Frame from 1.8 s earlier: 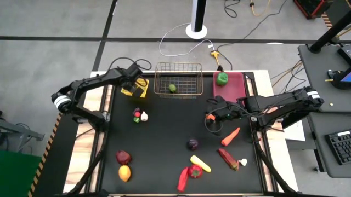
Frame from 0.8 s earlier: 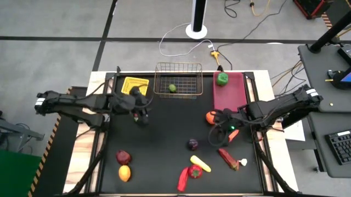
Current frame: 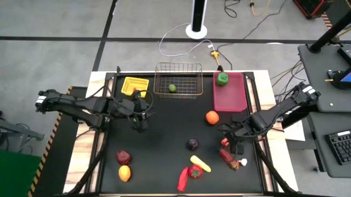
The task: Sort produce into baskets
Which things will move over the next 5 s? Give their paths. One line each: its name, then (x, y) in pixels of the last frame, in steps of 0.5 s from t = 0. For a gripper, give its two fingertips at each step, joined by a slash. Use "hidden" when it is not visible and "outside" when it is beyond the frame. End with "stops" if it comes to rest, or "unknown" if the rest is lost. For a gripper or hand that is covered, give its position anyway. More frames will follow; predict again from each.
orange carrot: (230, 136) hidden hidden hidden hidden (218, 94) (223, 84) (223, 84) hidden hidden hidden
right gripper: (226, 133)/(232, 142) (226, 134)/(232, 141) (227, 135)/(232, 140) (224, 130)/(228, 134) (218, 120)/(222, 125) (217, 92)/(221, 97) (220, 83)/(226, 86) (220, 84)/(227, 85) (219, 86)/(226, 86) stops

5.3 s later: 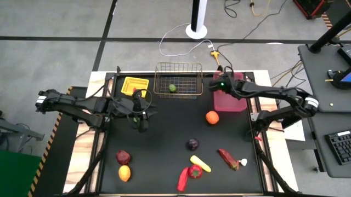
left gripper: (157, 113)/(150, 120) (158, 112)/(150, 120) (158, 112)/(150, 120) (158, 113)/(150, 121) (158, 115)/(152, 124) stops
right gripper: (218, 89)/(224, 89) (217, 91)/(224, 90) (216, 92)/(227, 90) (215, 93)/(225, 92) (210, 102)/(217, 107) (209, 109)/(214, 117) (209, 113)/(214, 123) (209, 112)/(214, 124) stops

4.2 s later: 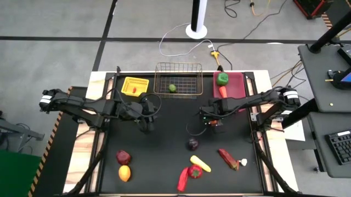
orange fruit: (212, 117) (211, 118) (210, 120) (206, 121) (195, 123) (188, 124) (187, 124) (184, 118) (183, 97) (185, 81) (186, 77)
left gripper: (157, 117)/(154, 126) (157, 117)/(154, 126) (157, 117)/(154, 126) (158, 115)/(155, 125) (163, 110)/(162, 117) (165, 103)/(166, 108) (163, 98)/(166, 102) (167, 102)/(169, 108) (167, 109)/(167, 118) (154, 110)/(154, 119) (146, 112)/(145, 121)
right gripper: (210, 111)/(214, 124) (209, 113)/(213, 125) (208, 114)/(211, 126) (206, 116)/(208, 127) (197, 117)/(198, 129) (190, 117)/(192, 130) (191, 116)/(194, 131) (191, 110)/(193, 126) (187, 91)/(189, 105) (185, 75)/(187, 87) (184, 73)/(187, 83)

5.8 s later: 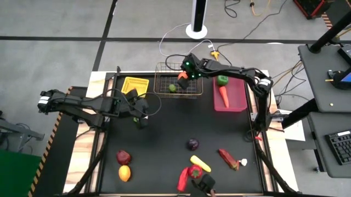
orange fruit: (184, 77) (184, 78) (181, 83) (180, 86) stops
white garlic bulb: (144, 117) (144, 117) (144, 117) (144, 117) hidden hidden hidden hidden hidden (159, 109) (171, 112)
left gripper: (144, 113)/(143, 121) (144, 113)/(143, 121) (145, 113)/(143, 121) (145, 113)/(144, 122) (147, 112)/(145, 123) (148, 112)/(147, 124) (146, 112)/(145, 123) (145, 112)/(144, 121) (148, 111)/(148, 118) (157, 107)/(158, 113) (170, 109)/(171, 116)
right gripper: (182, 73)/(186, 83) (182, 73)/(186, 83) (182, 72)/(188, 83) (185, 78)/(192, 88) (193, 91)/(199, 101) (201, 105)/(206, 114) (203, 108)/(207, 117) (203, 108)/(207, 117) (203, 108)/(207, 117) (202, 109)/(206, 118) (200, 110)/(200, 122)

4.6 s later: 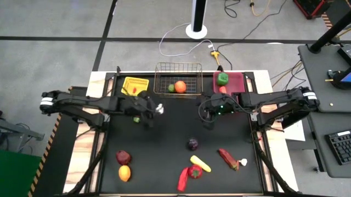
white garlic bulb: (159, 109) (175, 113) (186, 118) (190, 119) (192, 118) (196, 107) hidden hidden hidden hidden (219, 97)
left gripper: (159, 106)/(160, 112) (174, 110)/(175, 117) (186, 114)/(185, 121) (190, 115)/(189, 122) (191, 115)/(190, 122) (183, 111)/(183, 121) (180, 111)/(179, 121) (178, 112)/(177, 121) (178, 112)/(177, 122) (177, 113)/(176, 123) (175, 116)/(174, 126)
right gripper: (202, 109)/(206, 119) (199, 111)/(197, 123) (198, 112)/(196, 125) (196, 112)/(194, 124) (194, 114)/(193, 122) (200, 104)/(198, 110) (212, 93)/(215, 98) (216, 90)/(221, 94) (216, 92)/(221, 95) (215, 91)/(223, 95) (214, 89)/(223, 94)

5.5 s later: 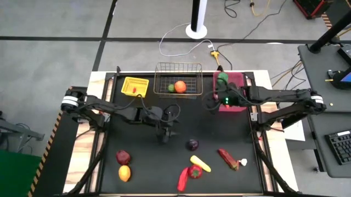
dark purple round vegetable: (192, 144) (192, 144) (192, 144) (193, 143) (188, 132) (185, 125) (185, 125) (186, 123) hidden hidden hidden
left gripper: (180, 123)/(177, 135) (188, 133)/(183, 146) (194, 138)/(189, 150) (195, 137)/(191, 149) (190, 126)/(187, 138) (185, 119)/(184, 131) (184, 119)/(184, 131) (179, 116)/(180, 133) (176, 117)/(175, 134) (174, 120)/(171, 134) (173, 124)/(167, 135)
right gripper: (214, 99)/(219, 107) (213, 103)/(218, 112) (212, 104)/(217, 113) (211, 105)/(216, 114) (206, 109)/(207, 119) (199, 114)/(197, 124) (191, 118)/(190, 129) (189, 118)/(188, 129) (197, 110)/(198, 119) (211, 97)/(215, 104) (225, 84)/(231, 90)

